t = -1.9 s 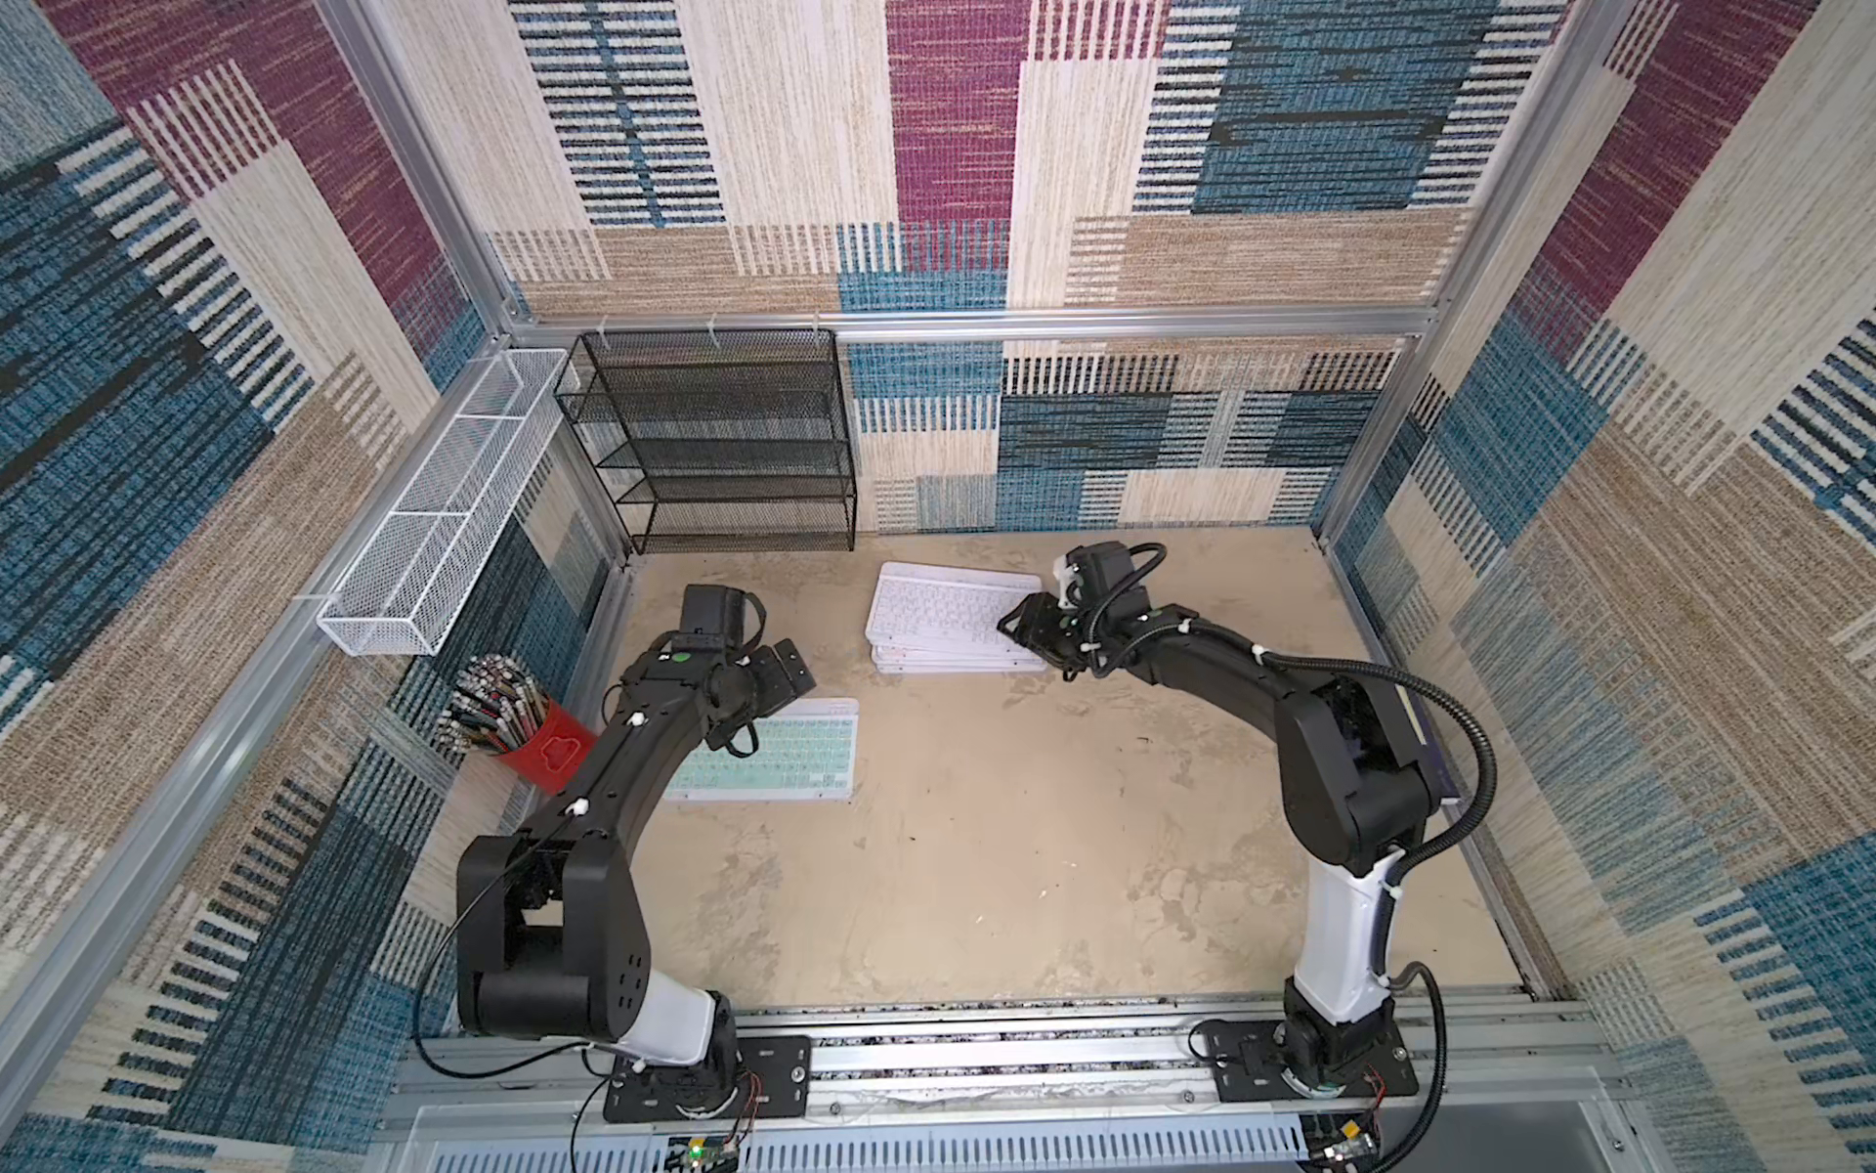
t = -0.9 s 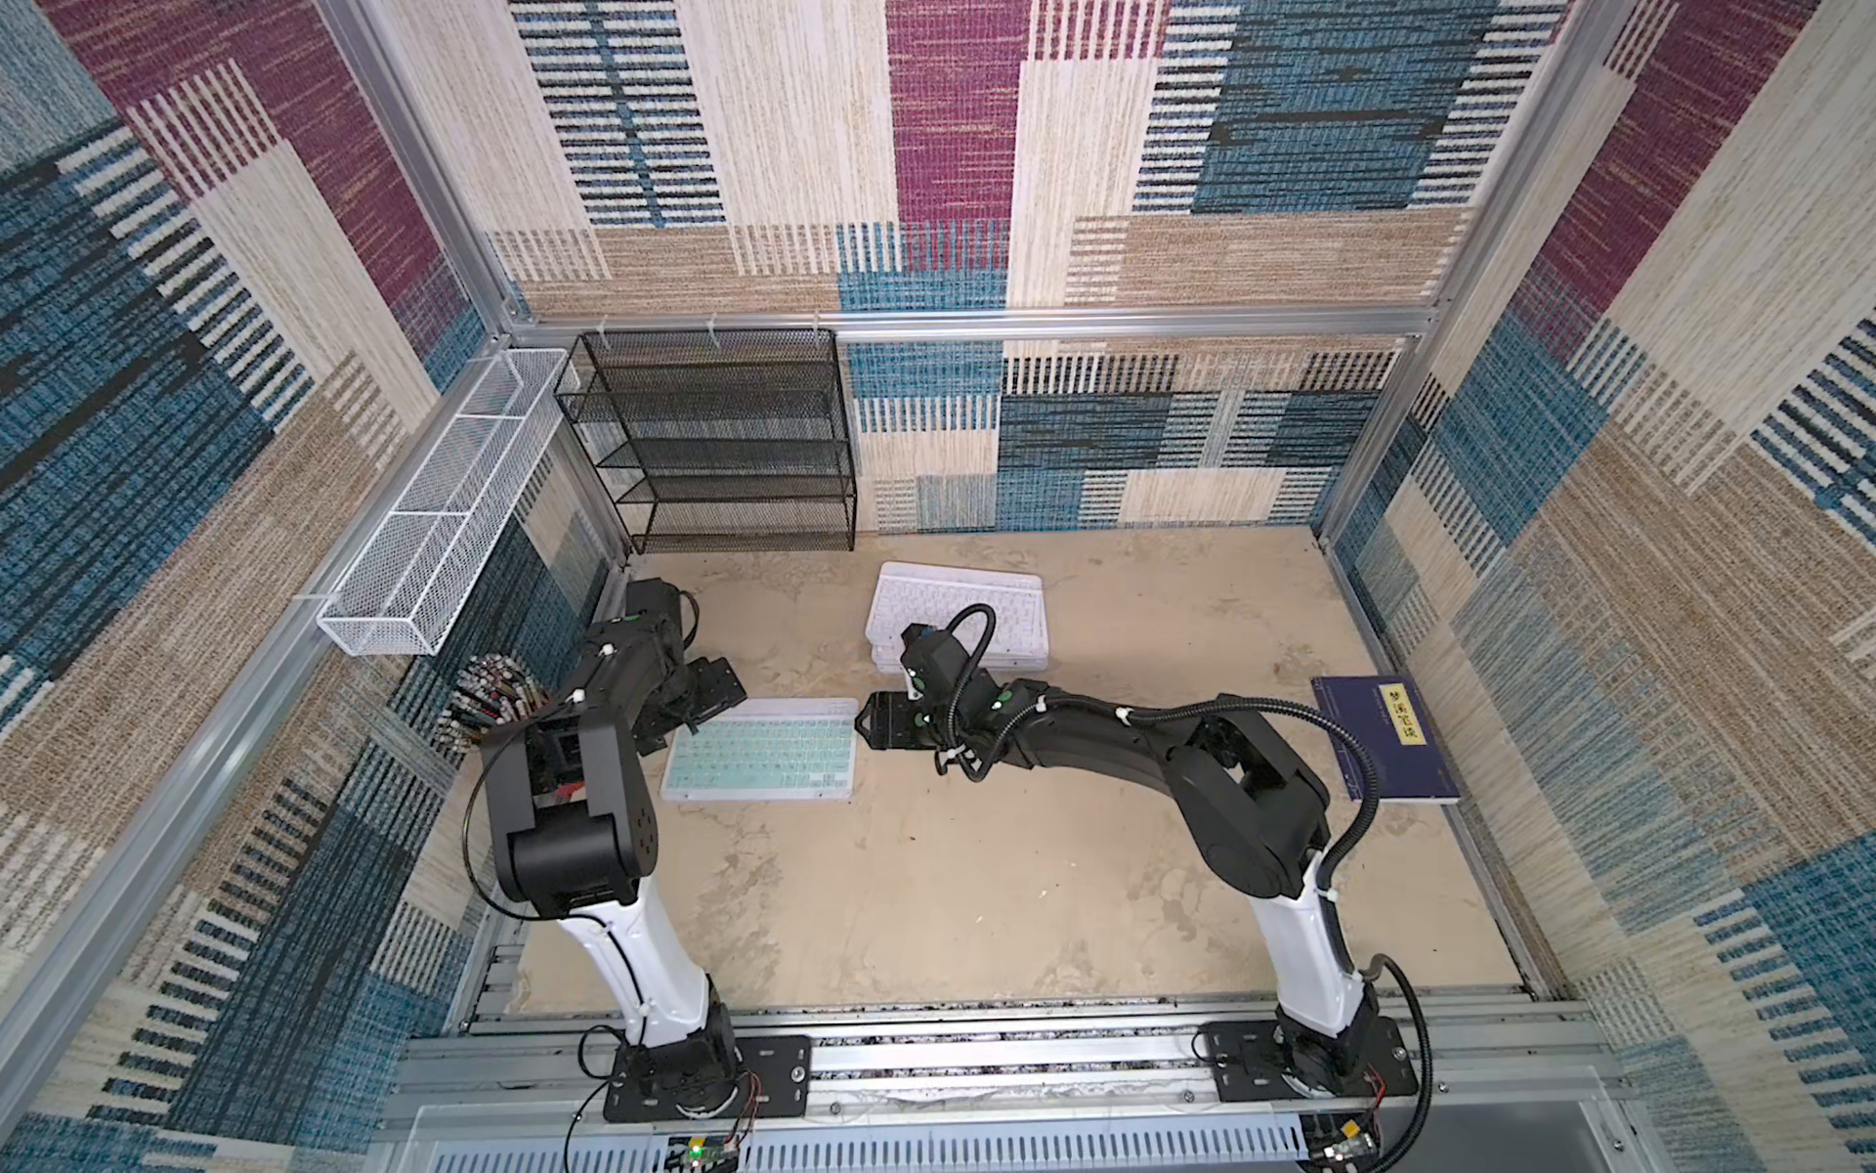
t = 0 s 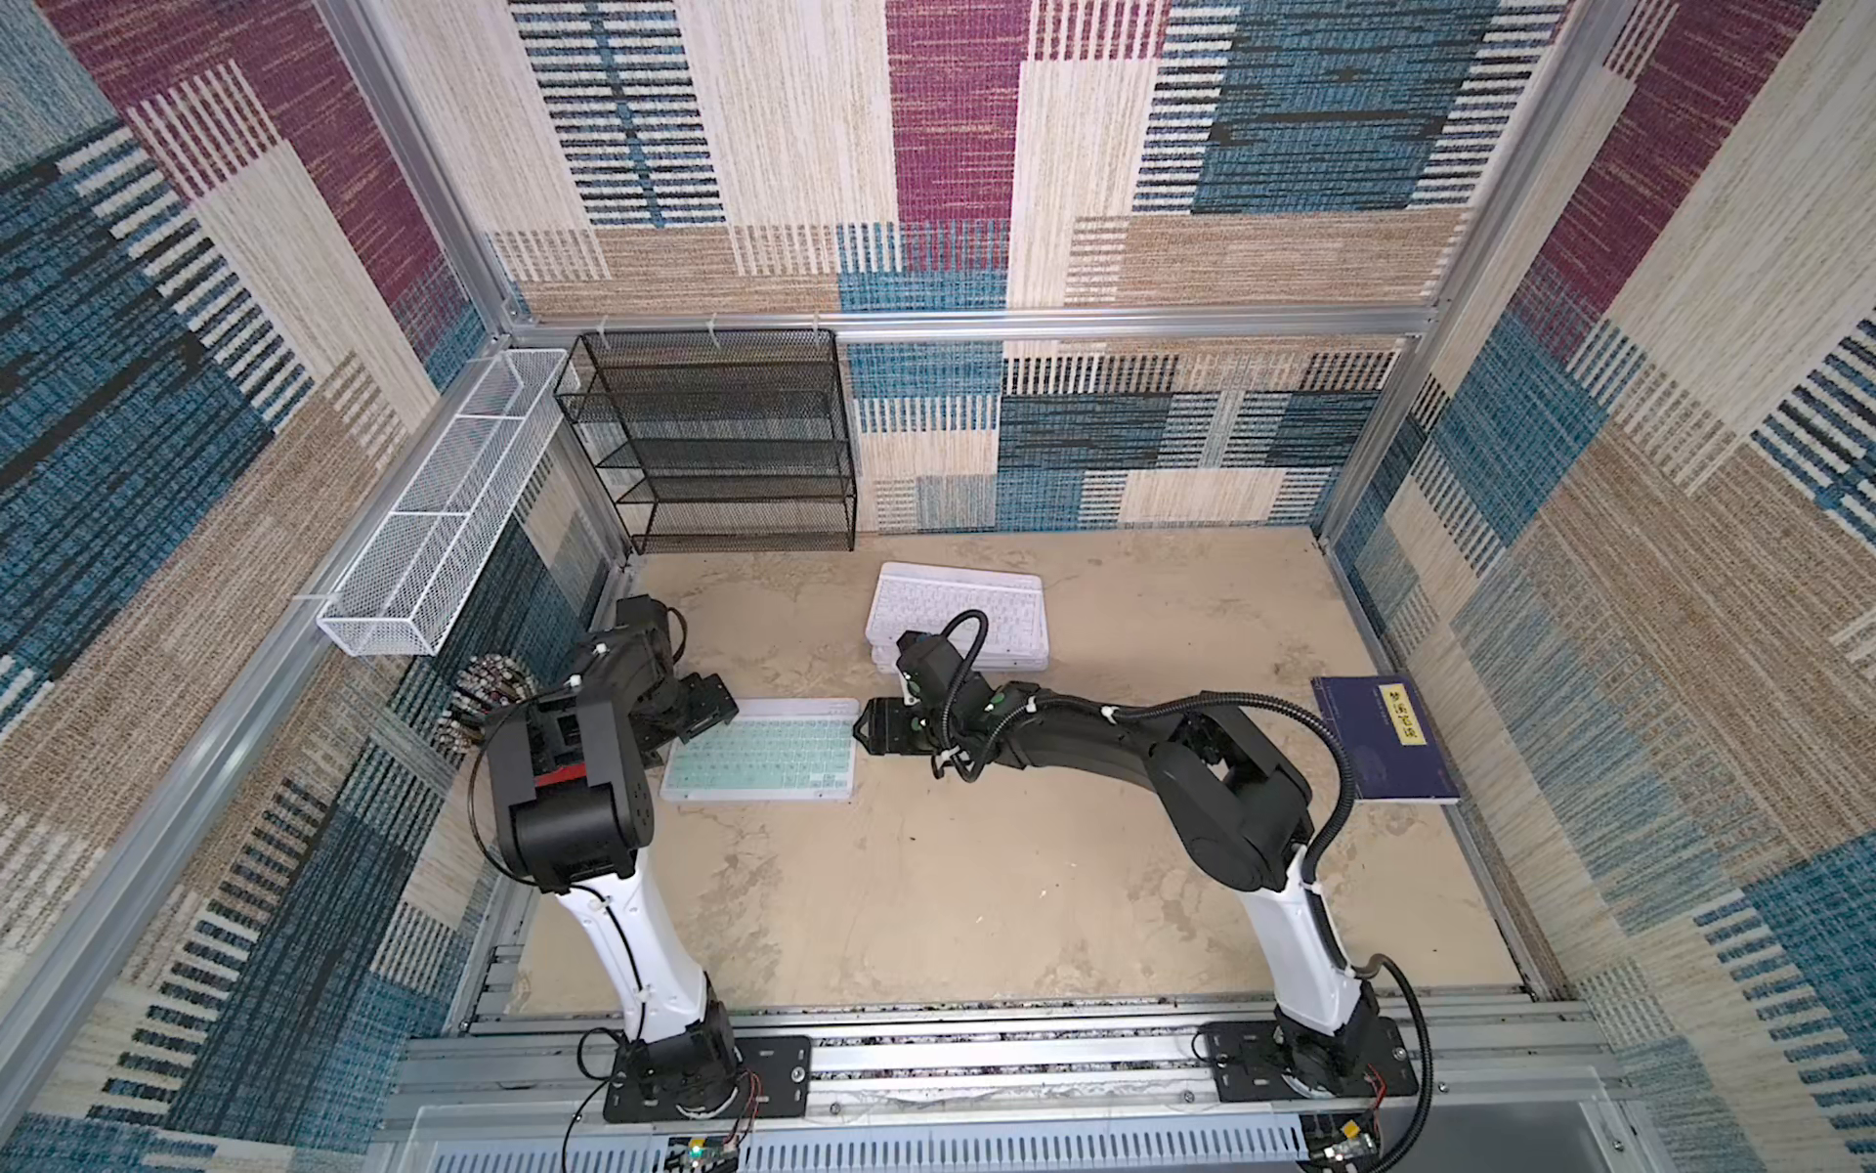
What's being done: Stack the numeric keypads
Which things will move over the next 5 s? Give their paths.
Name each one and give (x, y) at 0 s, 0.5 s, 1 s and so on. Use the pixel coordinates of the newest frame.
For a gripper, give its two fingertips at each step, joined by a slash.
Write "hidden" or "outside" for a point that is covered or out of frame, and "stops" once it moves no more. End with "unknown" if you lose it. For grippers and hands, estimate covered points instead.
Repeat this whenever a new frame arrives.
mint green keypad: (759, 748) (791, 745) (813, 746) (830, 747) (831, 745) (832, 743) (832, 742) (832, 737) (825, 736) (846, 731) (862, 727)
left gripper: (736, 713)/(718, 680) (771, 716)/(756, 680) (790, 732)/(776, 693) (807, 744)/(792, 703) (809, 741)/(796, 700) (811, 737)/(799, 696) (814, 734)/(802, 693) (815, 733)/(803, 692) (810, 733)/(798, 692) (821, 726)/(811, 685) (830, 723)/(820, 682)
right gripper: (856, 724)/(871, 754) (871, 721)/(885, 751) (885, 702)/(895, 736) (895, 687)/(901, 725) (887, 692)/(893, 730) (880, 696)/(885, 734) (885, 698)/(891, 732) (898, 703)/(925, 728) (895, 706)/(928, 730) (907, 690)/(921, 717) (918, 679)/(920, 708)

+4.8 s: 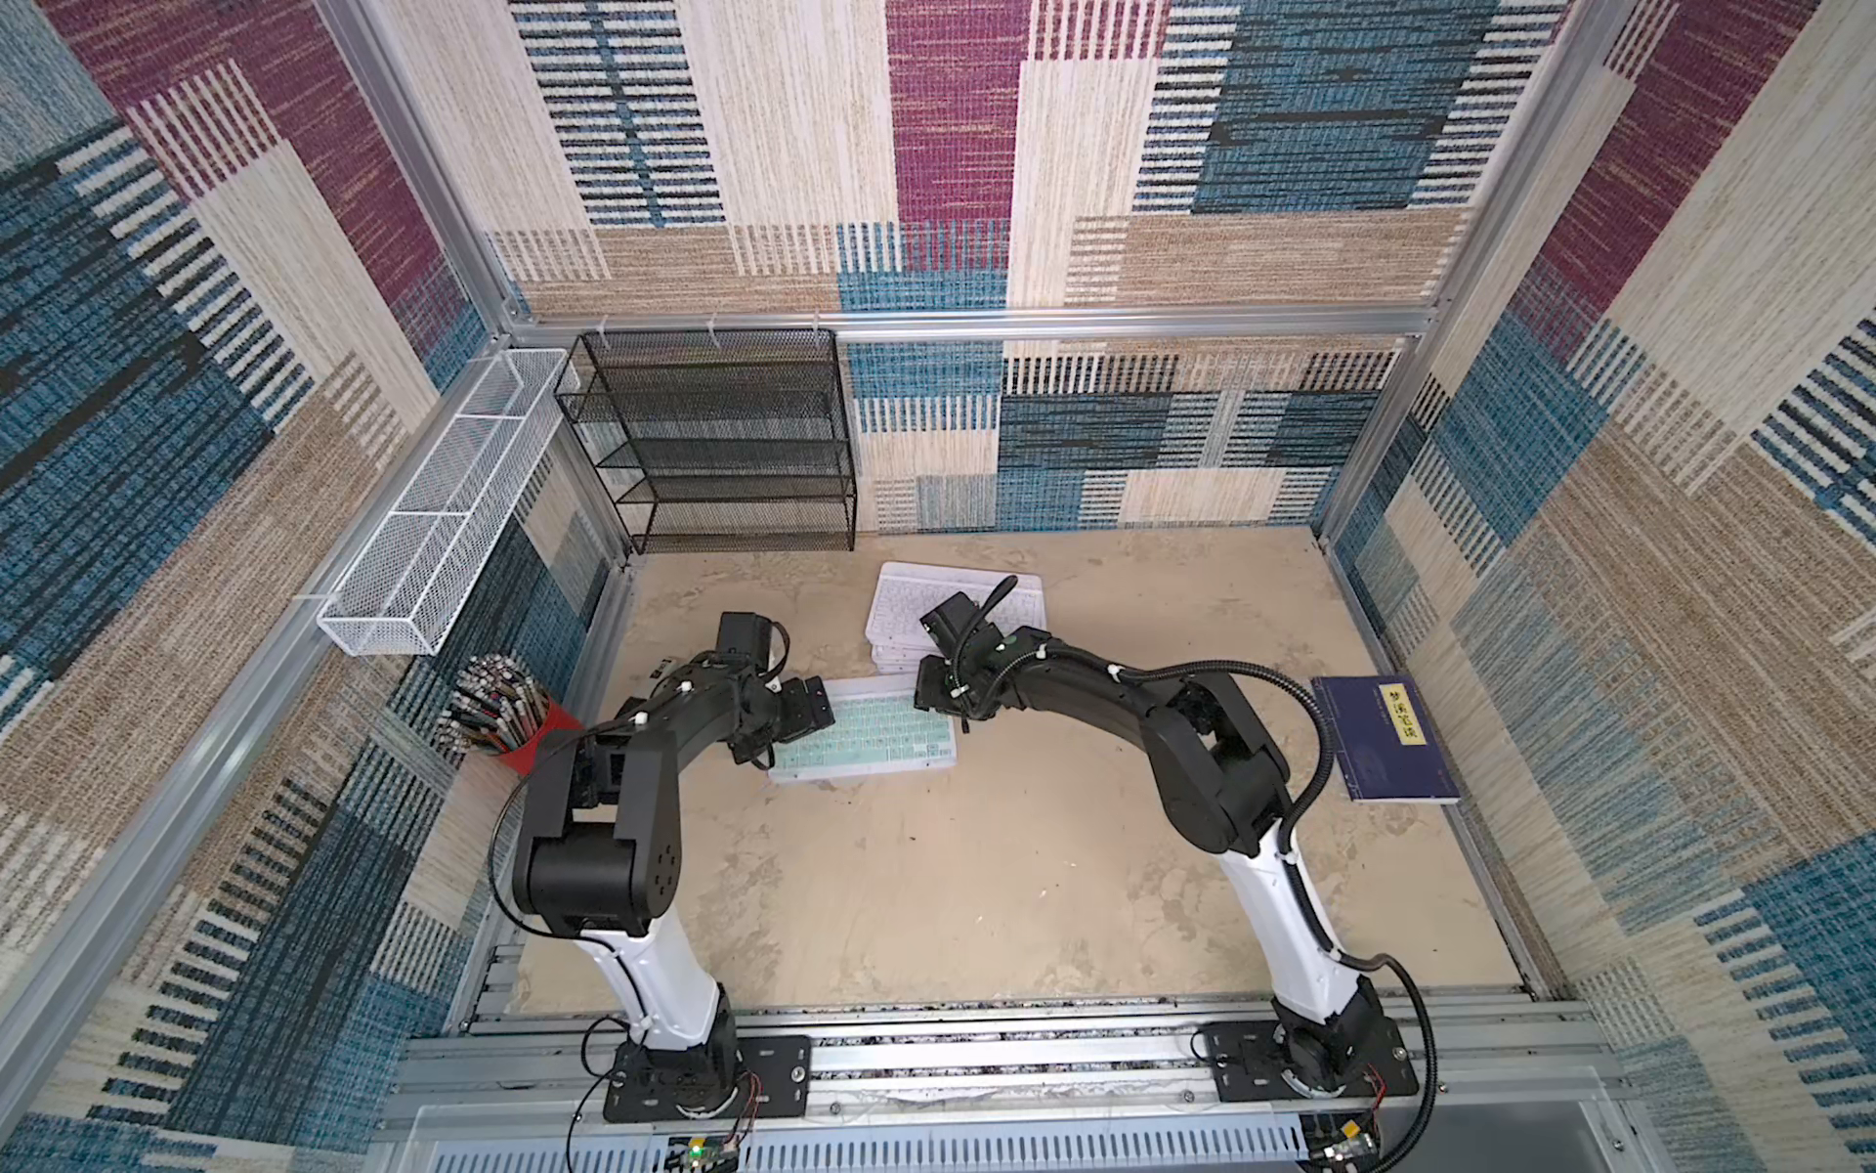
mint green keypad: (862, 727) (862, 727) (856, 751) (841, 759) (835, 762) (840, 760) (848, 756) (852, 758) (838, 774) stops
left gripper: (830, 721)/(821, 680) (830, 724)/(818, 683) (862, 701)/(830, 672) (818, 734)/(794, 699) (804, 764)/(783, 726) (809, 767)/(789, 729) (815, 755)/(794, 717) (829, 740)/(803, 707) (841, 722)/(807, 696) (807, 771)/(786, 733) (810, 771)/(790, 733)
right gripper: (918, 677)/(918, 707) (918, 680)/(923, 710) (906, 692)/(923, 718) (912, 690)/(926, 718) (895, 693)/(907, 727) (886, 696)/(898, 732) (893, 697)/(905, 729) stops

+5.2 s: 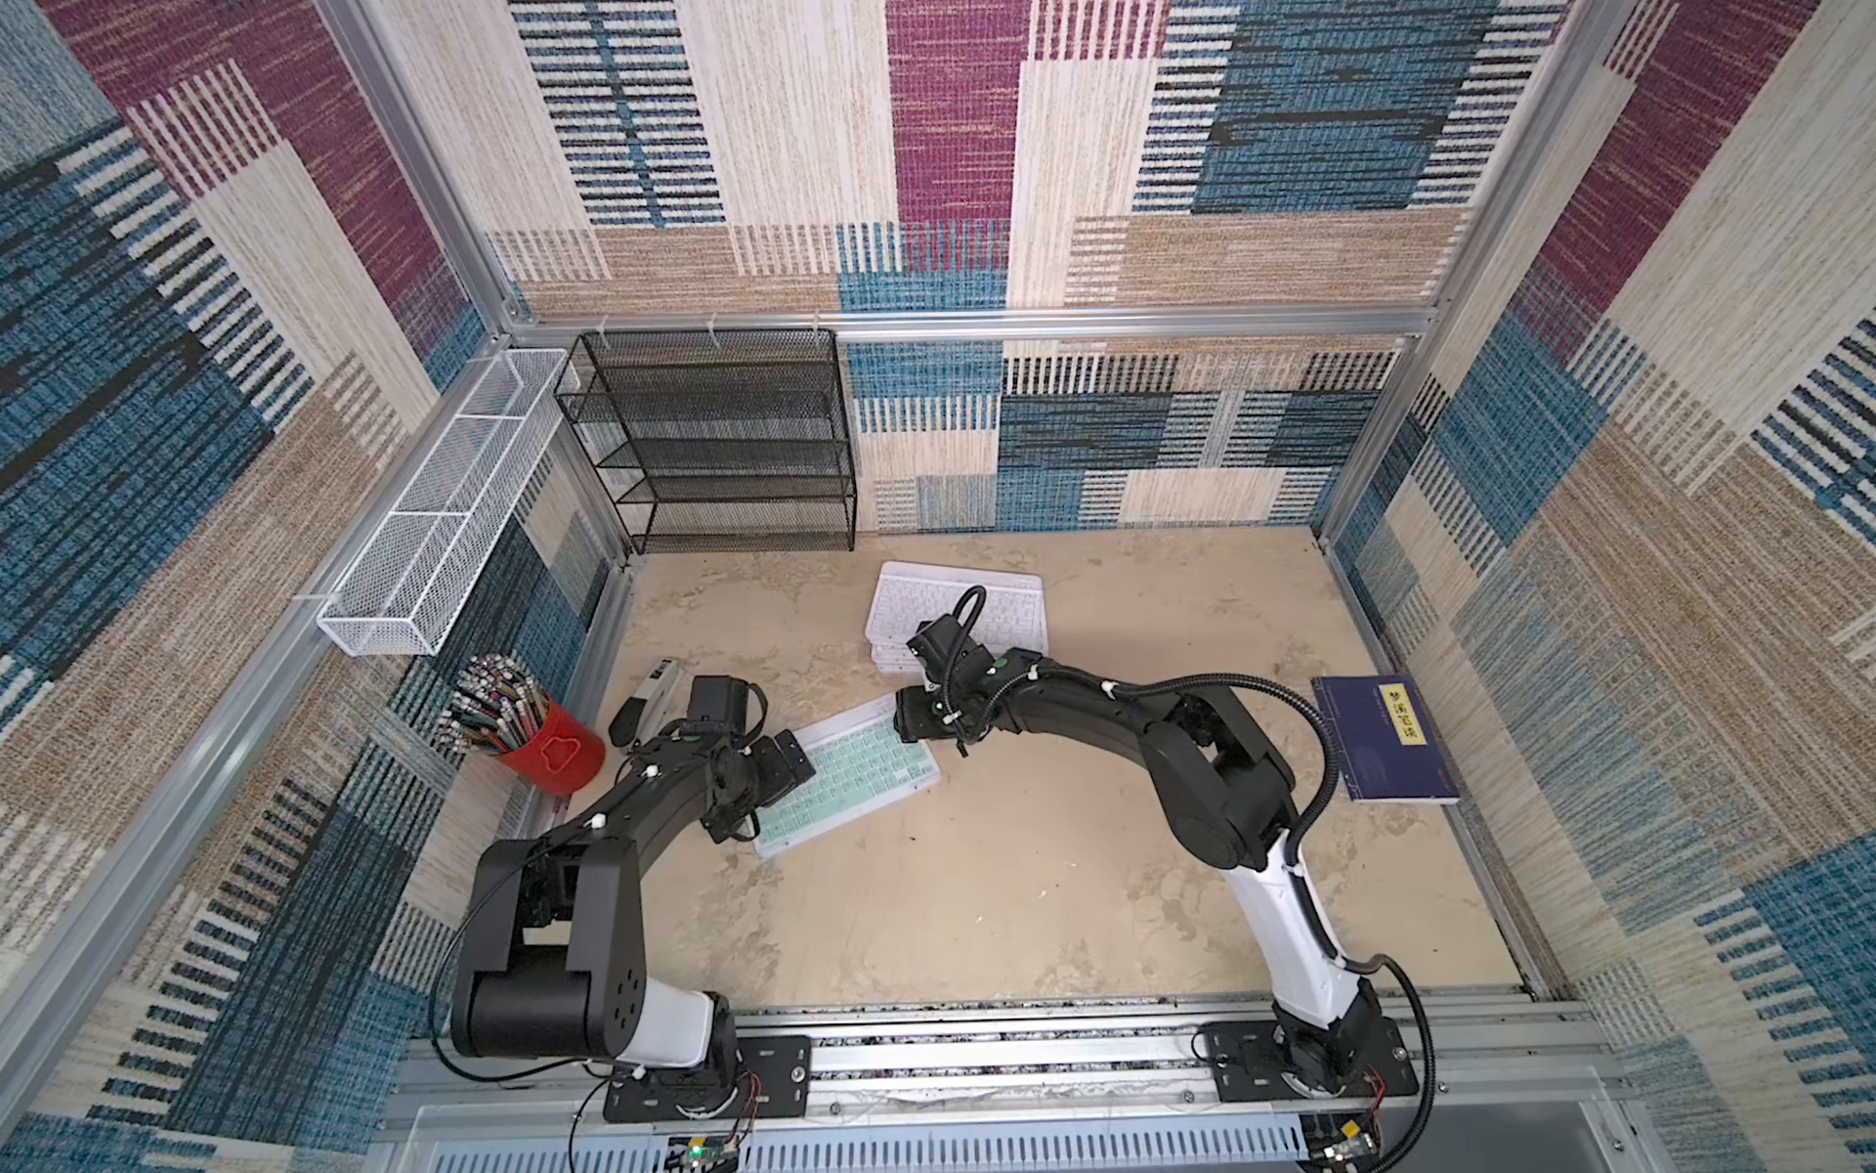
mint green keypad: (838, 774) (850, 765) (859, 762) (869, 758) (856, 763) (838, 771) (838, 771) (851, 764) (868, 751) (871, 743) (903, 754)
left gripper: (812, 771)/(791, 733) (818, 760)/(794, 718) (825, 759)/(799, 723) (827, 752)/(798, 722) (840, 729)/(805, 704) (856, 701)/(815, 683) (818, 743)/(792, 710) (814, 745)/(793, 707) (829, 727)/(809, 691) (830, 722)/(812, 689) (853, 731)/(824, 703)
right gripper: (894, 707)/(903, 742) (894, 710)/(903, 742) (909, 712)/(934, 733) (919, 706)/(950, 723) (915, 713)/(949, 729) (909, 724)/(944, 739) (896, 712)/(912, 741) (898, 708)/(905, 744) (918, 710)/(924, 743) (930, 717)/(953, 737) (916, 718)/(947, 736)

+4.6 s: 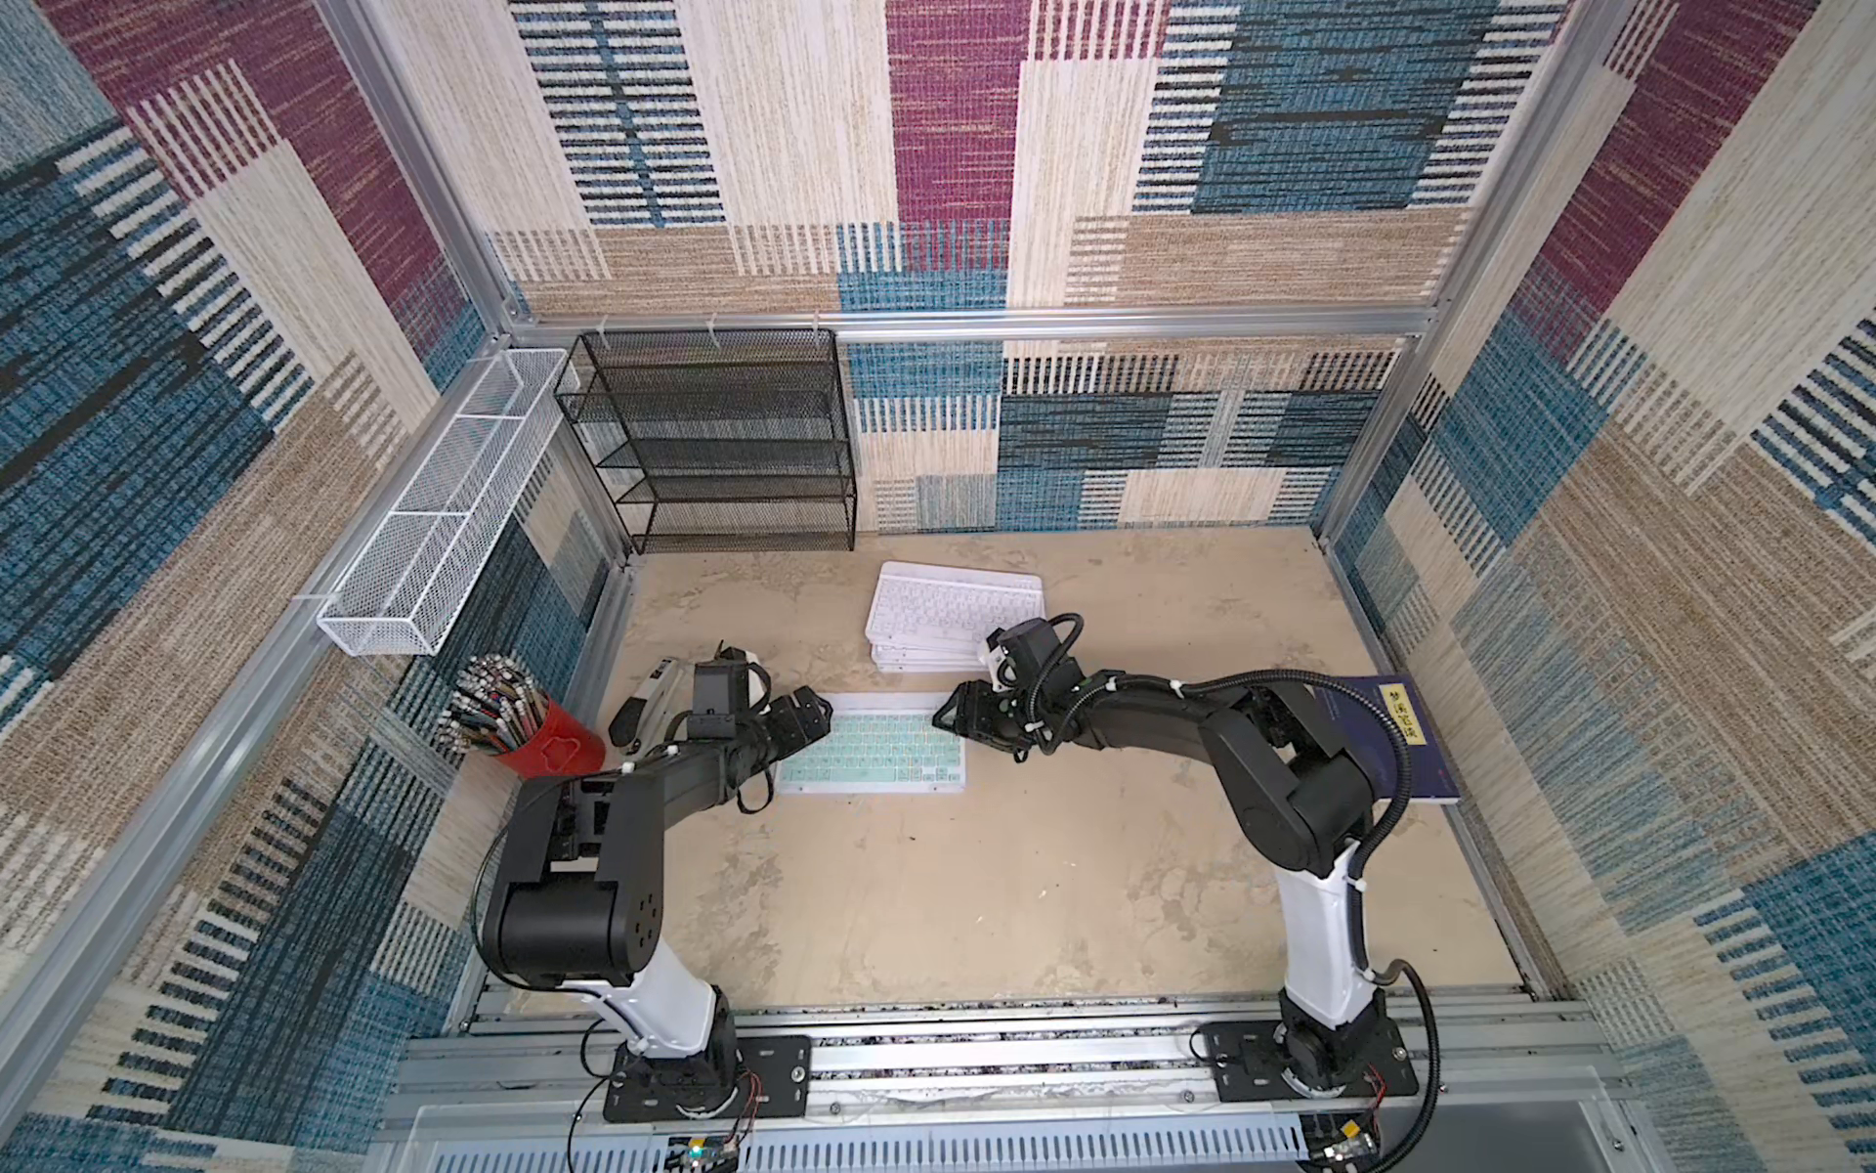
mint green keypad: (871, 742) (912, 757) (921, 757) (929, 757) (930, 757) (932, 757) (932, 757) (934, 757) (914, 771) stops
left gripper: (830, 721)/(812, 689) (859, 733)/(827, 707) (857, 736)/(831, 702) (861, 742)/(841, 700) (881, 757)/(866, 713) (889, 765)/(874, 721) (898, 756)/(885, 712) (905, 751)/(890, 707) (927, 732)/(905, 695) (912, 733)/(894, 689) (879, 786)/(868, 739)
right gripper: (932, 718)/(958, 736) (912, 718)/(944, 736) (951, 686)/(965, 715) (983, 667)/(984, 706) (983, 701)/(986, 740) (969, 708)/(972, 748) (965, 707)/(968, 745) (964, 709)/(967, 745) (950, 724)/(965, 750) stops

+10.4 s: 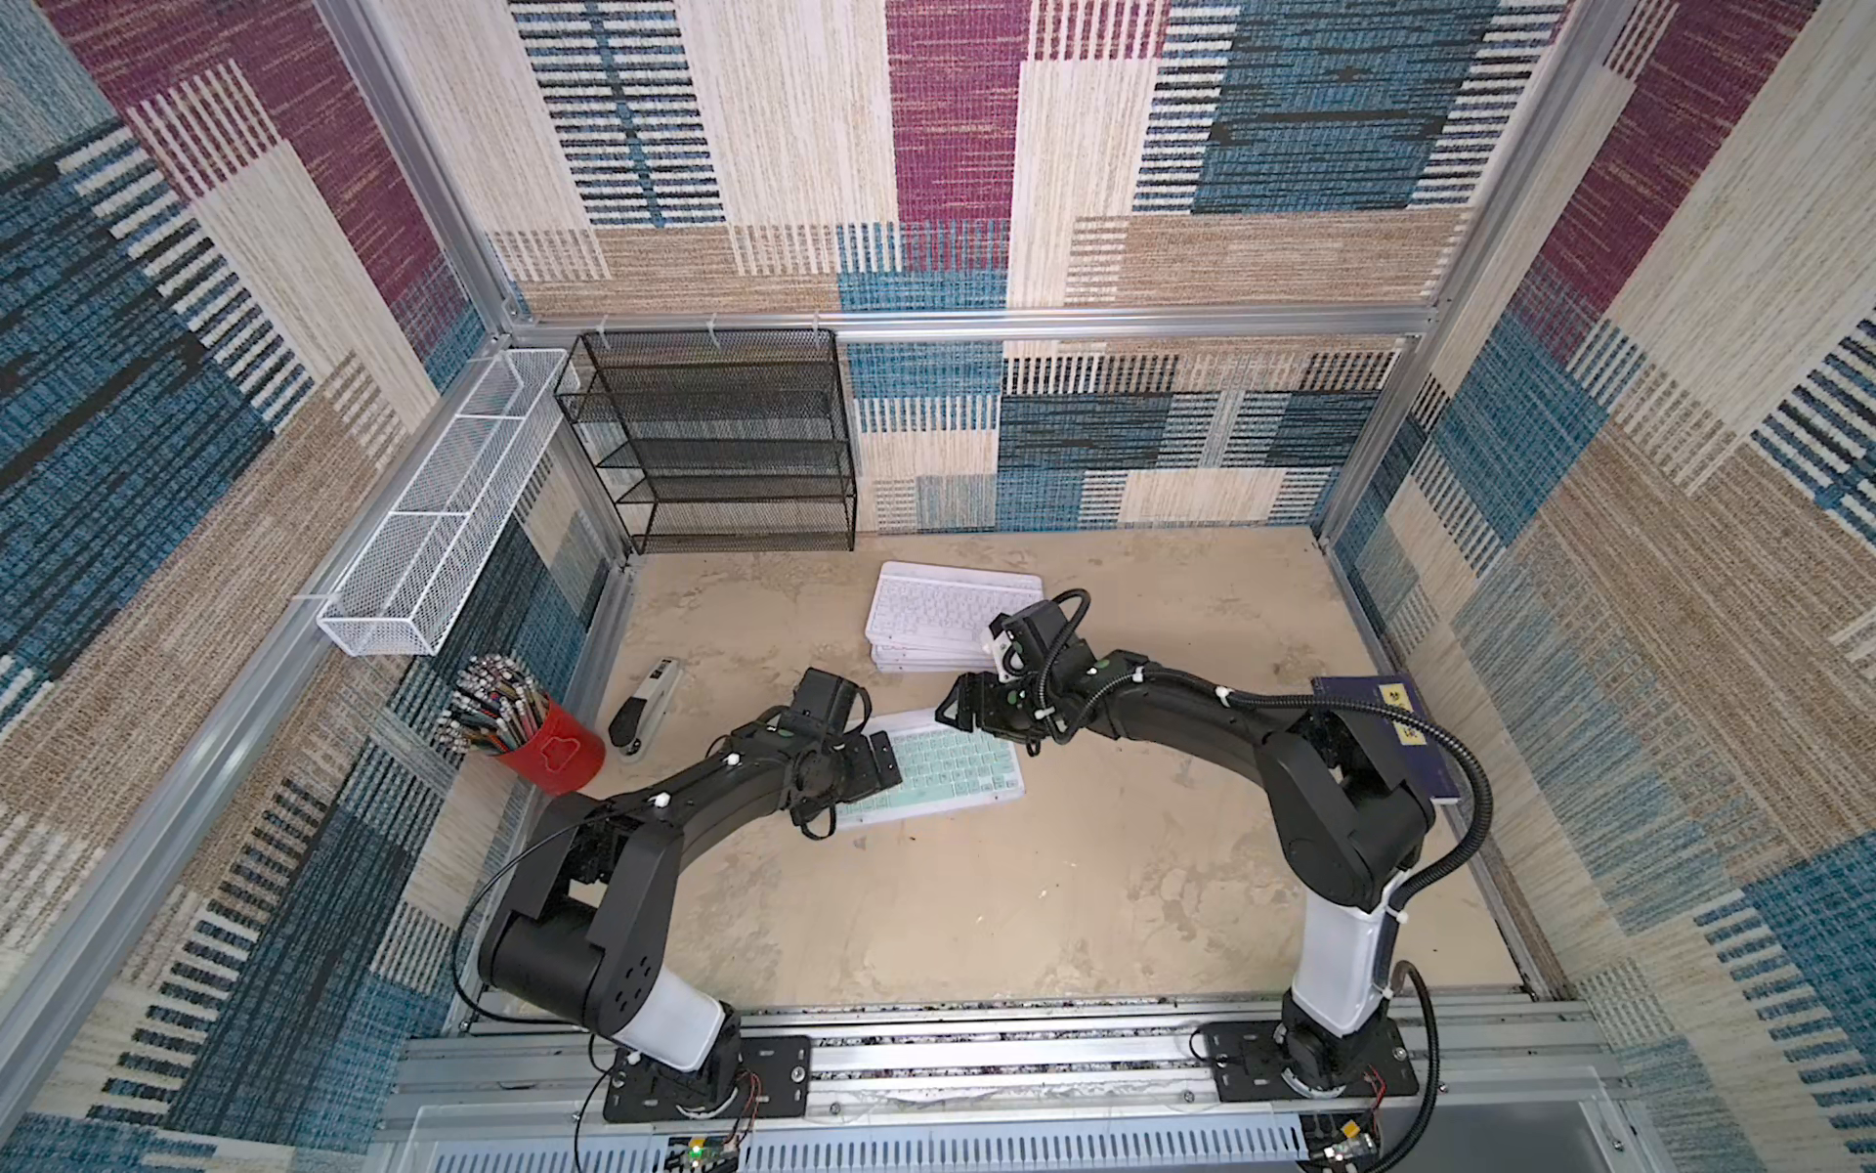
mint green keypad: (926, 762) (925, 762) (920, 761) (918, 759) (928, 758) (938, 757) (874, 776) (827, 795) (837, 788) (868, 769) (897, 754)
left gripper: (900, 780)/(885, 733) (895, 761)/(886, 714) (899, 749)/(891, 702) (896, 738)/(888, 693) (895, 730)/(881, 688) (894, 721)/(873, 683) (901, 692)/(877, 656) (859, 718)/(834, 682) (801, 770)/(780, 732) (835, 738)/(817, 701) (865, 713)/(844, 677)
right gripper: (935, 710)/(961, 730) (968, 710)/(977, 738) (961, 711)/(972, 736) (959, 709)/(975, 733) (966, 701)/(986, 724) (973, 692)/(997, 716) (961, 705)/(988, 724) (941, 712)/(964, 730) (921, 708)/(934, 733) (927, 711)/(941, 735) (947, 713)/(964, 733)

